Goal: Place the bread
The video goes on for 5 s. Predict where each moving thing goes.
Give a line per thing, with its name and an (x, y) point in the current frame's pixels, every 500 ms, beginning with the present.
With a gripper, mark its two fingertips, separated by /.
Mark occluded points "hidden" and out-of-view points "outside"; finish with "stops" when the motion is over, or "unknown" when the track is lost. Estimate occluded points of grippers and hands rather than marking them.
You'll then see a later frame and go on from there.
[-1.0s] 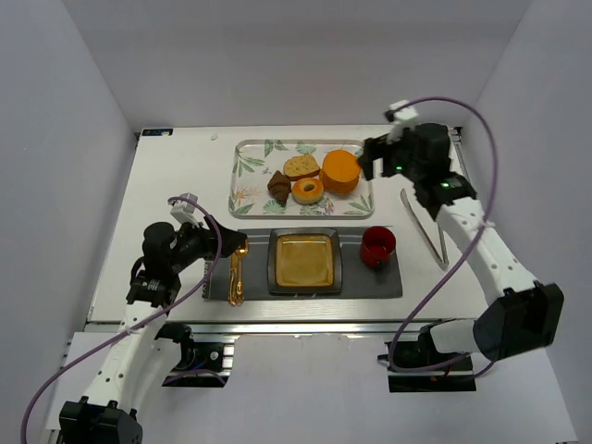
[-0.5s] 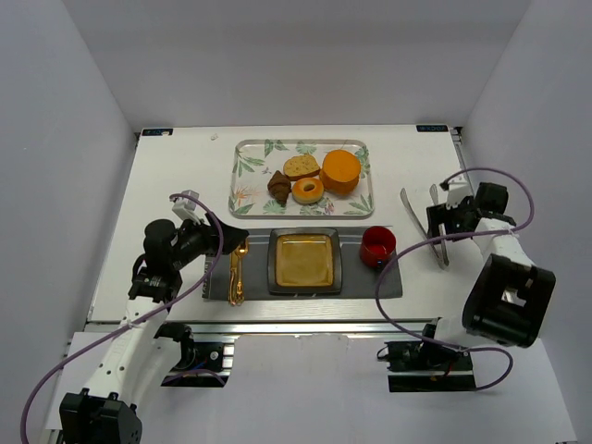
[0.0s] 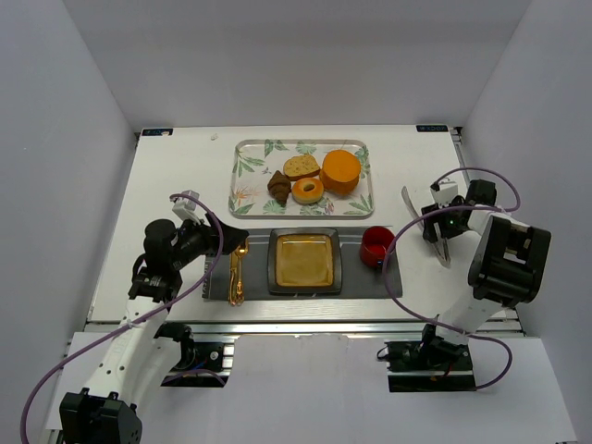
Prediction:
metal tongs: (430, 224) (426, 221) (369, 173) (317, 180) (303, 185) (306, 186) (309, 181) (327, 219) (338, 250) (335, 253) (344, 240)
brown croissant: (279, 188) (279, 188) (279, 188) (279, 188) (280, 188) (279, 186) (273, 182) (287, 223) (298, 255) (294, 267) (291, 266)
robot's right gripper: (424, 235)/(445, 228) (428, 229)/(429, 229) (366, 186)/(372, 178) (318, 190)/(324, 179) (309, 196)/(316, 182) (314, 193)/(316, 188) (315, 187)/(317, 183) (336, 227)/(337, 222) (349, 258)/(350, 253) (346, 266)/(348, 253) (349, 247)/(352, 238)

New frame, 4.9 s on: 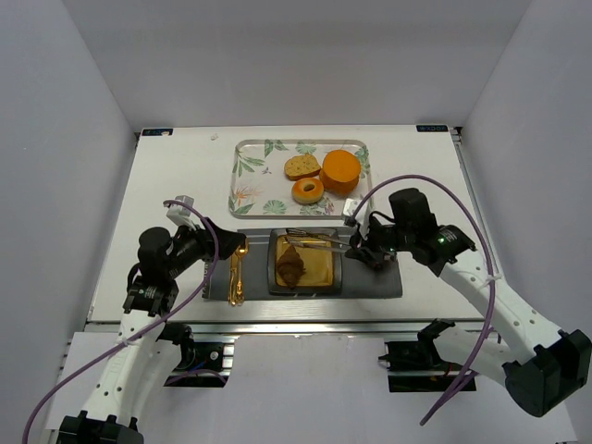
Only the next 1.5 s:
metal tongs: (334, 245) (431, 198) (432, 218) (432, 223)
robot's right gripper: (346, 253)/(348, 243) (426, 204)/(430, 203) (427, 227)/(445, 226) (427, 223)/(453, 220)

